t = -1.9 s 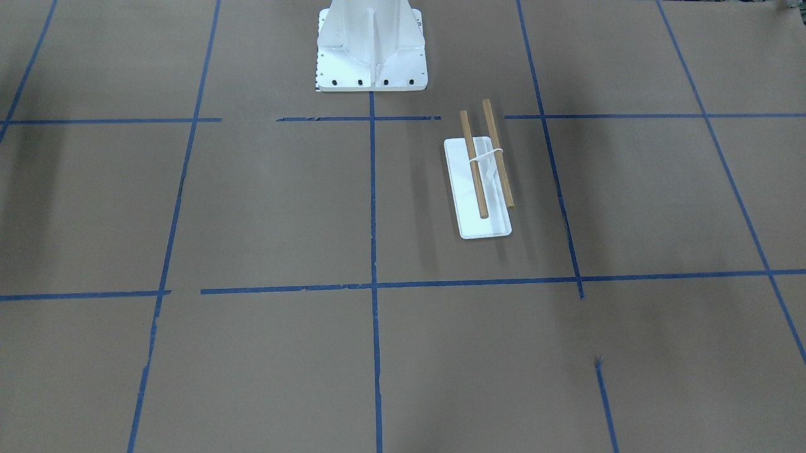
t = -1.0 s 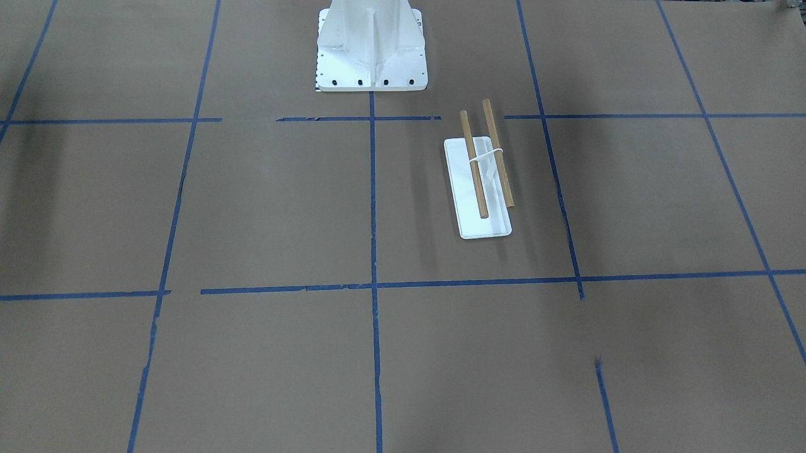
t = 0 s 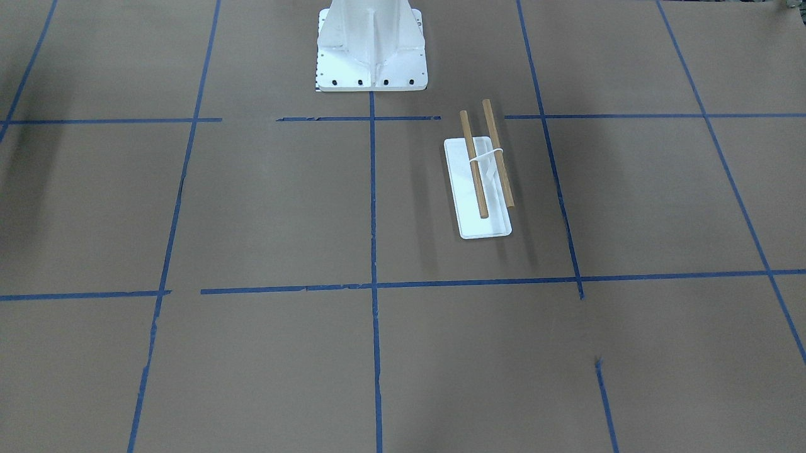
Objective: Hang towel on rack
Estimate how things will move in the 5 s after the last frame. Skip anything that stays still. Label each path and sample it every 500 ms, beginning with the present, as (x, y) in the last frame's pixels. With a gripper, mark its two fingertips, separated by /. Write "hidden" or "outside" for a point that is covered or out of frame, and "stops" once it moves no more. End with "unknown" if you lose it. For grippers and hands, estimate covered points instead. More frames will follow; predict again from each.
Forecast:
purple towel: hidden hidden hidden hidden hidden hidden hidden (165, 245) (222, 236) (301, 219) (322, 204)
robot's left gripper: outside outside outside outside outside outside outside outside/(792, 179) (736, 216)/(683, 194) (555, 209)/(521, 204) (449, 191)/(422, 199)
robot's right gripper: outside outside outside outside outside outside outside (22, 202)/(19, 204) (196, 186)/(194, 188) (280, 164)/(278, 166) (317, 143)/(314, 145)

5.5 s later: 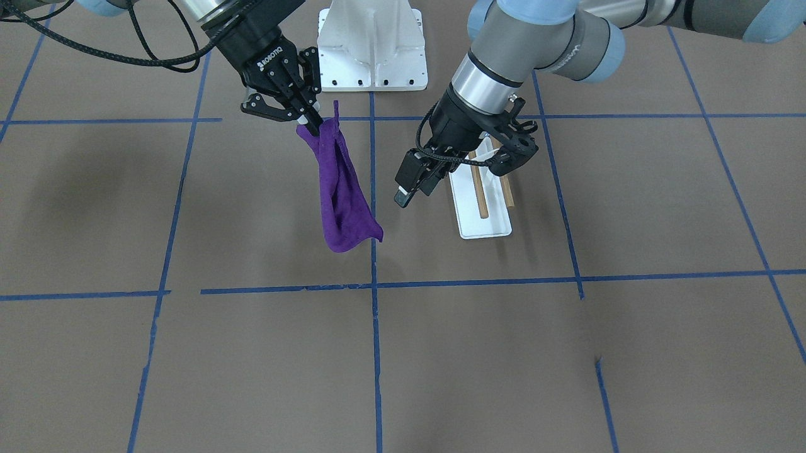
purple towel: (341, 190) (347, 184) (352, 178) (356, 172) (354, 172) (373, 182) (393, 192) (414, 200) (453, 185) (482, 175) (485, 175)
robot's left gripper: (421, 193)/(398, 204) (401, 189)/(377, 200) (393, 186)/(370, 197) (379, 188)/(371, 192) (377, 189)/(377, 190) (378, 189)/(378, 189) (404, 178)/(404, 178) (457, 166)/(456, 166) (516, 166)/(515, 166) (559, 170)/(558, 170) (571, 177)/(569, 177)
robot's right gripper: (323, 129)/(321, 131) (333, 119)/(331, 121) (342, 114)/(340, 116) (344, 112)/(342, 114) (342, 113)/(340, 115) (348, 102)/(327, 123) (324, 103)/(281, 141) (220, 154)/(166, 179) (86, 176)/(21, 195) outside outside

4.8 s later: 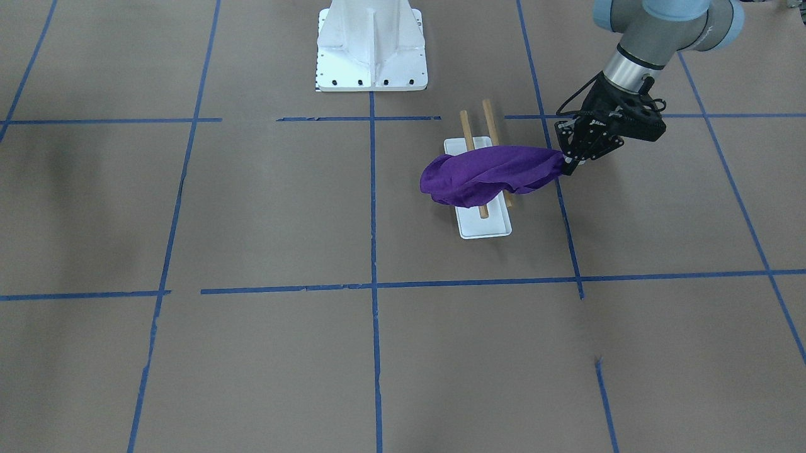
robot's left gripper: (565, 173)/(564, 173) (605, 186)/(586, 181) (731, 193)/(682, 183) outside/(777, 171) outside outside outside stops

